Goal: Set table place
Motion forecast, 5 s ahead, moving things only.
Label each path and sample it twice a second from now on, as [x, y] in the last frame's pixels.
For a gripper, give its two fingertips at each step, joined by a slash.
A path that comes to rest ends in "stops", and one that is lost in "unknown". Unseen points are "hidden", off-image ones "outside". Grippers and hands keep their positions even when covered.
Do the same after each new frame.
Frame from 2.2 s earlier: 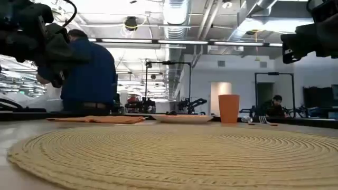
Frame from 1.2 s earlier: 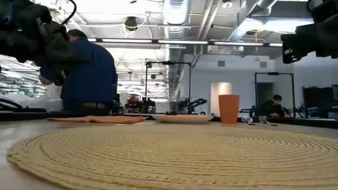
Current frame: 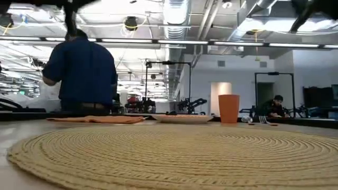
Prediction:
left gripper: [72, 38]/[98, 1] outside outside outside outside [89, 49]/[97, 47] [92, 54]/[100, 53] [97, 63]/[104, 62] [107, 53]/[115, 52] [117, 75]/[125, 74] [114, 81]/[119, 83]
right gripper: [291, 32]/[293, 5] outside outside outside outside [211, 19]/[215, 26] [208, 25]/[212, 32] [201, 35]/[206, 41] [200, 43]/[204, 50] [221, 67]/[227, 71] [184, 52]/[187, 58]

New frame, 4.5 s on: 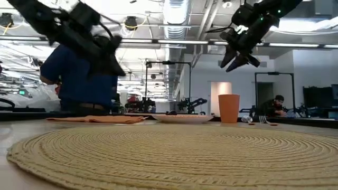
left gripper: [117, 75]/[125, 74] [114, 81]/[119, 83] [101, 103]/[105, 103] [94, 116]/[98, 115] [99, 89]/[104, 88] [116, 76]/[121, 75] [136, 83]/[140, 82] [137, 94]/[141, 92] [142, 96]/[145, 94] [142, 119]/[147, 117] [142, 132]/[148, 131]
right gripper: [221, 67]/[227, 71] [184, 52]/[187, 58] [181, 40]/[184, 45] [200, 44]/[203, 44] [269, 66]/[273, 66] [308, 72]/[313, 73] outside outside outside outside outside

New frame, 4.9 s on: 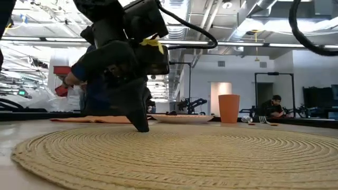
round woven placemat: [183, 156] [183, 156] [183, 156] [190, 156] [190, 156] [190, 156] [190, 156] [191, 156] [194, 156] [197, 154] [199, 153]
knife with orange handle: [142, 125] [142, 125] [142, 125] [142, 125] [142, 125] [142, 125] [142, 125] [142, 125] [142, 125] [147, 124] [156, 123]
left gripper: [142, 132]/[148, 131] [142, 132]/[148, 131] [142, 132]/[148, 131] [149, 132]/[155, 131] [149, 132]/[155, 131] [149, 132]/[155, 131] [149, 132]/[155, 131] [150, 132]/[156, 131] stops

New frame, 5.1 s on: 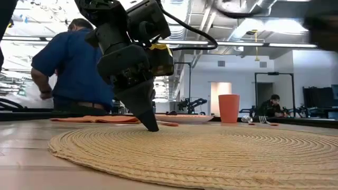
round woven placemat: [200, 153] [183, 140] [169, 138] [176, 138] [179, 138] [176, 137] stops
knife with orange handle: [158, 123] [157, 122] [152, 122] [150, 121] [149, 121] [149, 120] [149, 120] [153, 121] [168, 122] stops
left gripper: [152, 131]/[158, 130] [136, 127]/[141, 127] [128, 127]/[134, 126] [131, 127]/[136, 126] [132, 127]/[137, 126] [130, 126]/[136, 126] [130, 126]/[135, 126] [129, 126]/[134, 126] [129, 127]/[135, 126] stops
right gripper: outside [227, 101]/[236, 101] [220, 60]/[223, 60] [188, 83]/[191, 83] [163, 100]/[166, 101] [151, 99]/[153, 100] [147, 106]/[150, 107] [151, 119]/[154, 120] [164, 118]/[167, 119] [156, 104]/[160, 105] [157, 113]/[160, 114]

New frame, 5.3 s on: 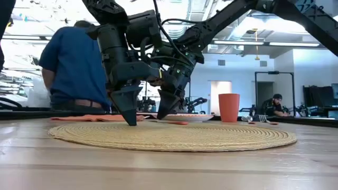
round woven placemat: [172, 136] [172, 136] [172, 137] [172, 137] [159, 136] [150, 135] [150, 137] [152, 139] [154, 140] [151, 142] [146, 144]
knife with orange handle: [170, 122] [181, 123] [193, 125] [200, 126] [196, 126] [192, 126] [196, 127] [201, 128] [203, 129] stops
left gripper: [131, 126]/[136, 125] [131, 126]/[136, 125] [131, 126]/[136, 126] [131, 127]/[136, 126] [120, 117]/[125, 116] [114, 105]/[119, 103] [109, 107]/[114, 105] [104, 118]/[109, 116] [102, 126]/[107, 123] stops
right gripper: [157, 118]/[161, 119] [171, 120]/[174, 121] [184, 123]/[188, 123] [189, 120]/[193, 120] [189, 114]/[192, 114] [201, 119]/[204, 119] [218, 126]/[222, 126] [208, 111]/[211, 111] [208, 108]/[211, 108] [227, 124]/[230, 124] [231, 127]/[236, 127]

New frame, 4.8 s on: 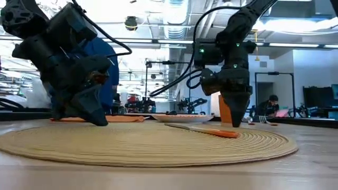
round woven placemat: [147, 144] [144, 145] [141, 147] [138, 148] stops
knife with orange handle: [205, 130] [200, 132] [196, 133] [191, 135] [192, 135] [193, 135] [193, 135] [191, 135] [183, 135] stops
left gripper: [102, 126]/[107, 124] [104, 125]/[109, 124] [106, 125]/[111, 124] stops
right gripper: [234, 127]/[238, 127] [227, 127]/[232, 127] [221, 127]/[226, 127] [214, 127]/[219, 128] [190, 117]/[194, 118] [165, 107]/[168, 108] [166, 118]/[169, 119] [174, 124]/[177, 125] [182, 124]/[186, 124] [184, 112]/[188, 113] [187, 101]/[190, 102]

